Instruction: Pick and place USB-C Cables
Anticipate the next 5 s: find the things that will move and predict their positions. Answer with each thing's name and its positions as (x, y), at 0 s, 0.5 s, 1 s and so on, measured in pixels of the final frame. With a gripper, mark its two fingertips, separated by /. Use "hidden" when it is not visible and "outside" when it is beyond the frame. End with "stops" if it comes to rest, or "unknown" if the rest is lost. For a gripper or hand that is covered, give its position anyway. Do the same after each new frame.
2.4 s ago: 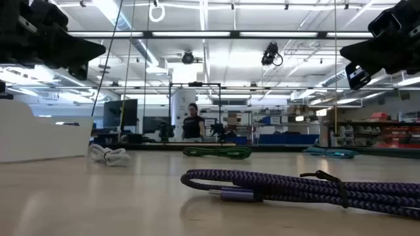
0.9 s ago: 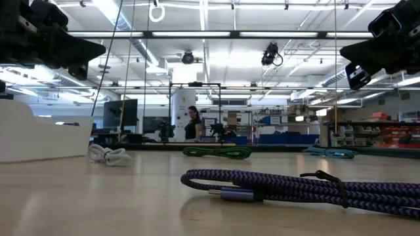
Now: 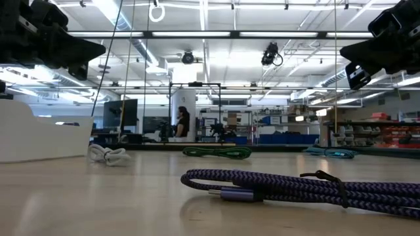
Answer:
robot's right gripper: (341, 52)/(341, 52) (341, 52)/(341, 52) (341, 52)/(341, 52) (337, 53)/(336, 53) (337, 13)/(337, 13) outside (316, 24)/(317, 30) (266, 24)/(268, 28) (215, 84)/(219, 85) (199, 89)/(203, 90) (210, 132)/(214, 132)

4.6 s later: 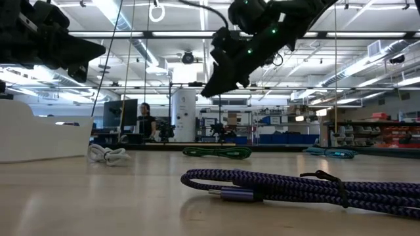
green coiled cable: (217, 153) (217, 153) (219, 153) (215, 151) (161, 81) (142, 45) (141, 41) (142, 42) (143, 44) (145, 54) (138, 75)
robot's left gripper: (104, 52)/(104, 51) (105, 56)/(104, 55) (105, 57)/(104, 56) (105, 57)/(104, 56) (106, 47)/(105, 46) (107, 51)/(103, 46) (113, 42)/(98, 25) (118, 34)/(104, 15) (127, 41)/(117, 25) (124, 37)/(123, 35) (125, 62)/(125, 61)
robot's right gripper: (202, 97)/(206, 98) (210, 138)/(214, 138) (217, 157)/(220, 156) (214, 154)/(214, 153) (158, 83)/(159, 83) (143, 52)/(144, 52) (141, 45)/(142, 46) (141, 46)/(142, 47) (143, 50)/(143, 51) (143, 52)/(145, 54) (151, 60)/(154, 63)

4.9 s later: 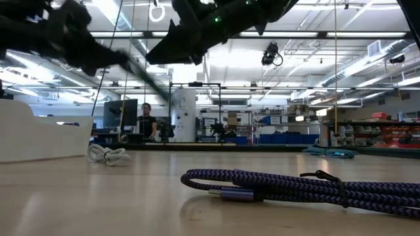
green coiled cable: (144, 77) (114, 70) (65, 76) (49, 99) (75, 123) (76, 123) (76, 123) (76, 123) hidden hidden hidden
robot's left gripper: (127, 62)/(127, 61) (105, 47)/(105, 45) (56, 54)/(56, 53) (50, 70)/(50, 70) (53, 73)/(54, 72) (105, 60)/(105, 61) (116, 80)/(116, 84) (122, 94)/(123, 96) (119, 108)/(120, 111) (110, 93)/(104, 91) (106, 82)/(93, 80)
robot's right gripper: (147, 58)/(149, 60) (172, 77)/(175, 80) (197, 96)/(198, 99) (198, 97)/(200, 100) (199, 97)/(201, 100) (191, 92)/(193, 95) (193, 93)/(195, 96) (200, 95)/(200, 98) (204, 96)/(204, 99) (213, 101)/(212, 104) (212, 100)/(212, 104)

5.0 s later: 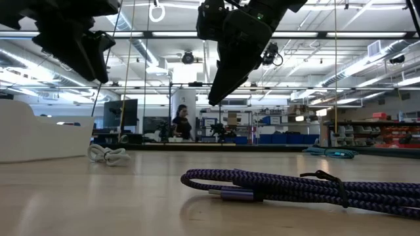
white coiled cable: (108, 155) (108, 155) (108, 155) (116, 144) (96, 127) (69, 110) (47, 96) hidden hidden hidden hidden
robot's left gripper: (106, 82)/(93, 80) (117, 127)/(102, 134) (119, 154)/(103, 163) (111, 149)/(109, 150) (110, 92)/(110, 92) (51, 95)/(51, 95) (41, 96)/(41, 98) (55, 97)/(49, 98) (63, 80)/(44, 73) outside outside
robot's right gripper: (212, 100)/(212, 104) (214, 102)/(214, 105) (219, 105)/(219, 107) (219, 104)/(218, 107) (220, 105)/(220, 108) (219, 105)/(219, 108) (219, 105)/(219, 108) (219, 105)/(219, 108) (220, 105)/(220, 108) (223, 108)/(223, 110) (221, 110)/(223, 112)

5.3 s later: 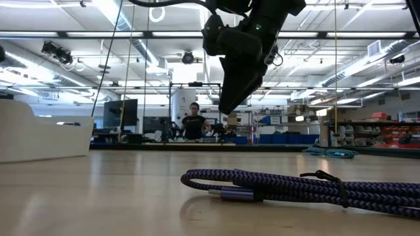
red coiled cable: hidden hidden hidden hidden hidden hidden (41, 62) (40, 76) (35, 94) (31, 109) hidden
robot's left gripper: outside outside outside outside outside outside outside (37, 72)/(37, 72) (28, 98)/(29, 99) (22, 107)/(25, 109) (32, 106)/(33, 111)
robot's right gripper: (222, 111)/(226, 113) (263, 115)/(261, 118) (270, 114)/(266, 116) (295, 110)/(286, 118) (319, 99)/(308, 109) (321, 99)/(310, 109) (322, 99)/(309, 109) (318, 99)/(306, 108) (315, 99)/(303, 108) (313, 99)/(302, 107) (308, 98)/(298, 106)

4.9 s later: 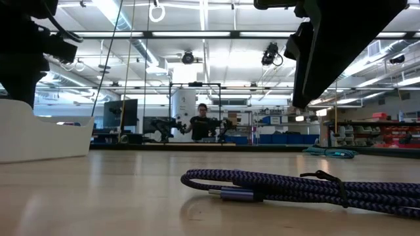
purple braided cable: (308, 191) (308, 191) (308, 191) (308, 191) (312, 188) (317, 183) (310, 158) hidden hidden hidden hidden
robot's left gripper: (25, 107)/(28, 112) (95, 64)/(97, 61) (114, 29)/(109, 14) (115, 42)/(108, 29) (123, 71)/(116, 63) (128, 107)/(122, 105) (123, 109)/(113, 107) (153, 49)/(149, 49) outside outside outside
robot's right gripper: (311, 99)/(300, 107) (312, 85)/(295, 99) (367, 133)/(339, 143) (404, 176)/(355, 174) (413, 211)/(364, 199) (395, 212)/(376, 205) (337, 165)/(336, 164) (260, 40)/(260, 40) outside outside outside

